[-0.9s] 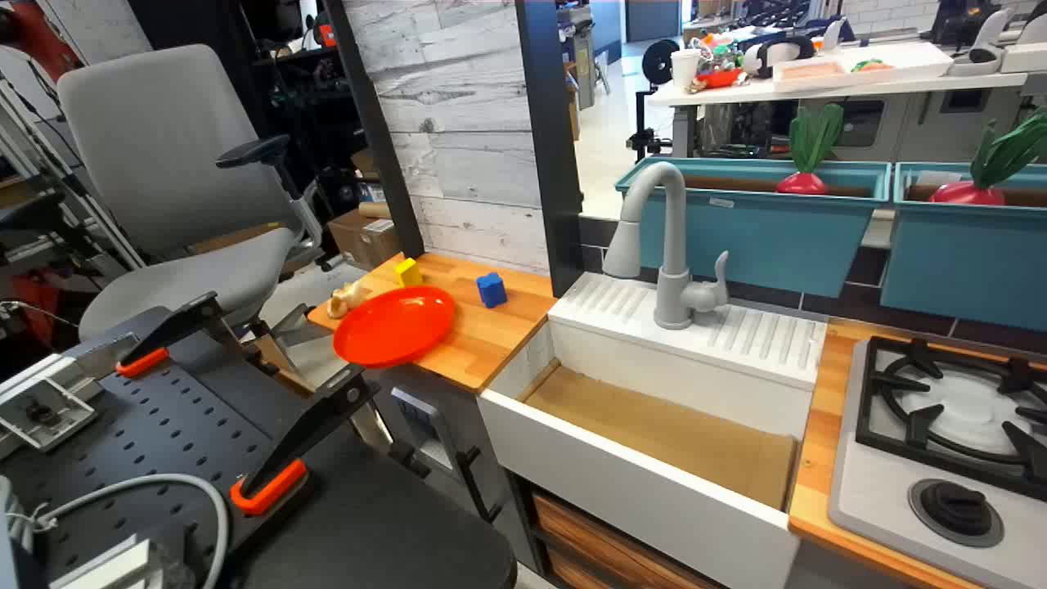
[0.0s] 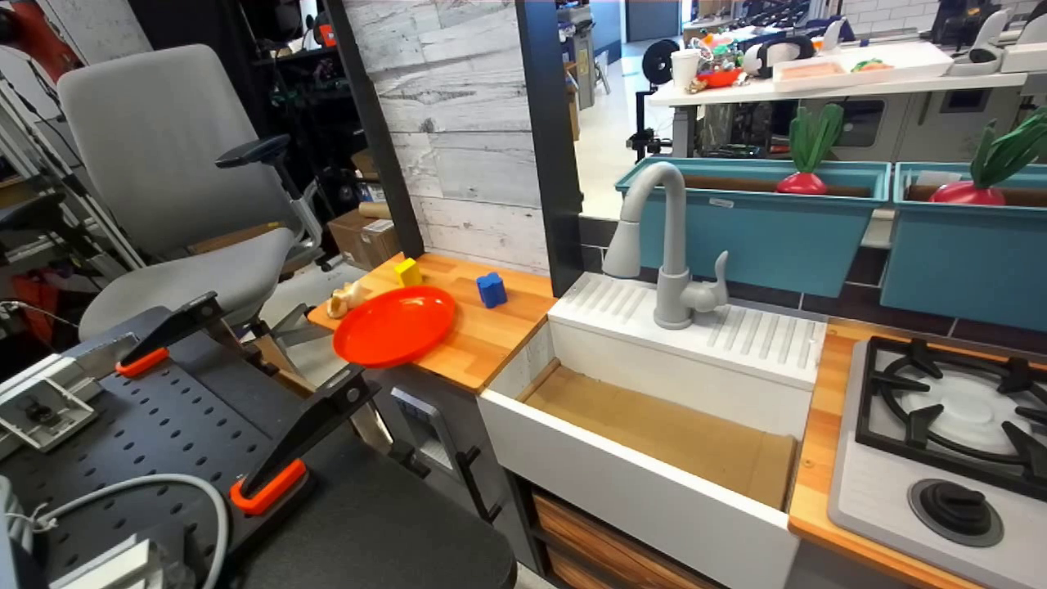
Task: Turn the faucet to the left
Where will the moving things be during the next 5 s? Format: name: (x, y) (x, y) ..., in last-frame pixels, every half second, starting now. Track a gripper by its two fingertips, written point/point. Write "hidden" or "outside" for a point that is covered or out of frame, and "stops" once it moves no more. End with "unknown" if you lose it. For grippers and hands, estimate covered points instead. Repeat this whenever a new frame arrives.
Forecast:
gripper: outside outside (527, 45)/(465, 51) (621, 141)/(554, 134) (651, 190)/(584, 177) (664, 216)/(599, 202) (646, 229)/(619, 222) (634, 228)/(618, 222) (619, 221)/(608, 214) (612, 212)/(604, 204) (610, 210)/(604, 201)

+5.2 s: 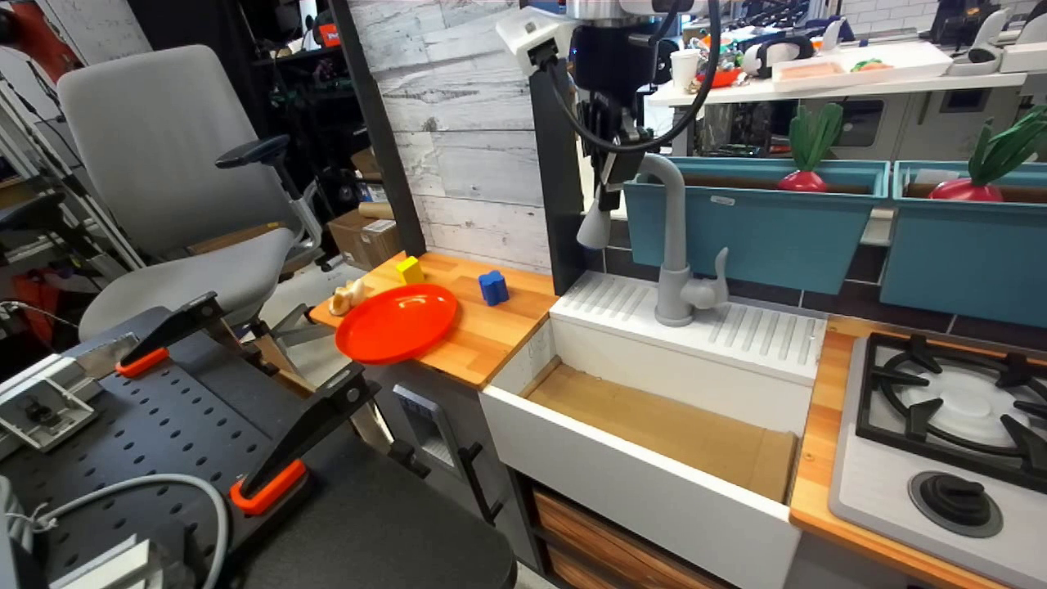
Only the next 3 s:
gripper: (610, 210)/(604, 201) (621, 204)/(610, 191) (640, 202)/(612, 169) (642, 199)/(607, 162) (636, 199)/(596, 162) (620, 185)/(575, 151) (555, 165)/(508, 140)

